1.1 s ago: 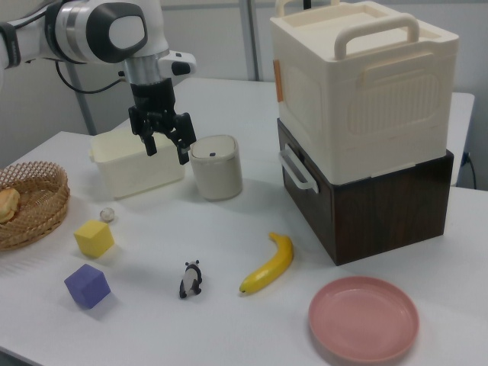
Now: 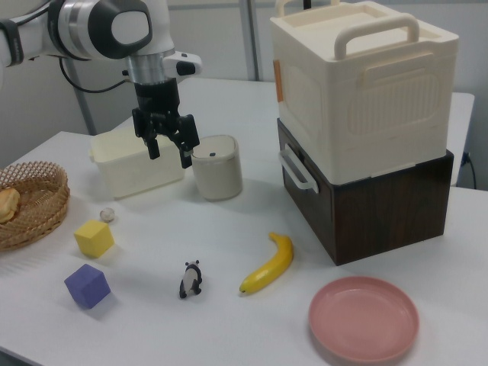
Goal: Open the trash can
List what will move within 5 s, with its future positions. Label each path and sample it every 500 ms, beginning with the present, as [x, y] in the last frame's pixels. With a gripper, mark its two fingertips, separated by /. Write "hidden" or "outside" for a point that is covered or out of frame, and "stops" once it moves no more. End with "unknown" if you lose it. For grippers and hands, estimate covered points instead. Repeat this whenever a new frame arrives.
black robot gripper: [155, 158]/[187, 166] [164, 144]/[192, 152] [174, 130]/[198, 137] [184, 121]/[203, 127] [197, 128]/[209, 131] [206, 132]/[214, 134] [212, 133]/[219, 135] [218, 134]/[225, 136] [201, 141]/[217, 144] [182, 148]/[208, 153] [168, 154]/[201, 161]

